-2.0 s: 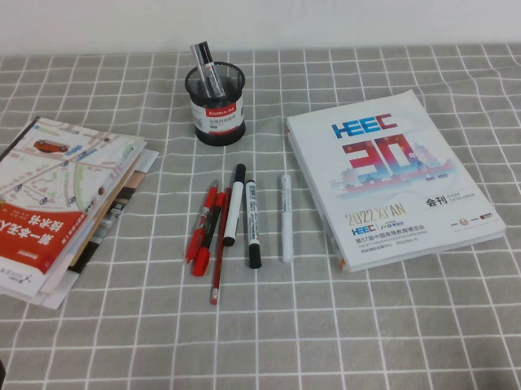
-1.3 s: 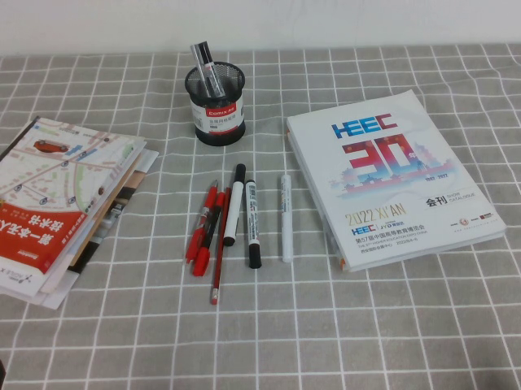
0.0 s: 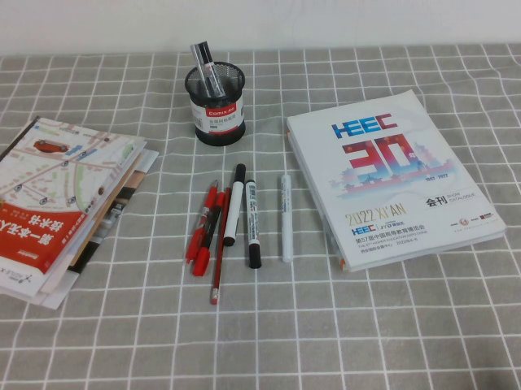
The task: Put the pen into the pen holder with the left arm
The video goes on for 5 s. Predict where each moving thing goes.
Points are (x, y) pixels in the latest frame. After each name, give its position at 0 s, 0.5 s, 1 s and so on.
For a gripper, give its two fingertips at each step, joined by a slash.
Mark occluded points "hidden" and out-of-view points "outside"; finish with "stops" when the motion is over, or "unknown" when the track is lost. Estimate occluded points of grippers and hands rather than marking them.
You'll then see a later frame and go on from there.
red retractable pen: (202, 223) (202, 223) (202, 223) (202, 223) (202, 223) (202, 222) (203, 222) (198, 221) (190, 222) (172, 95) (168, 21)
robot's left gripper: outside outside (29, 262)/(29, 262) (154, 214)/(154, 214) (194, 216)/(195, 216) (193, 226)/(207, 230) (187, 223)/(201, 227) (189, 229)/(197, 231) (185, 235)/(190, 236) (167, 127)/(173, 128) (173, 27)/(179, 28)

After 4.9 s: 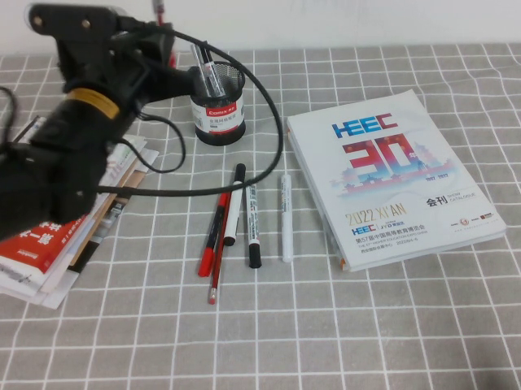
red retractable pen: (164, 23) (184, 16) (194, 37) (194, 44) (196, 46) (197, 53) (203, 65) (209, 76) stops
robot's left gripper: (161, 30)/(167, 30) (181, 13)/(187, 13) (190, 36)/(195, 36) (194, 53)/(199, 53) (195, 51)/(200, 51) (196, 55)/(201, 56) (189, 58)/(205, 59) (172, 25)/(175, 26) (62, 58)/(62, 59) outside outside

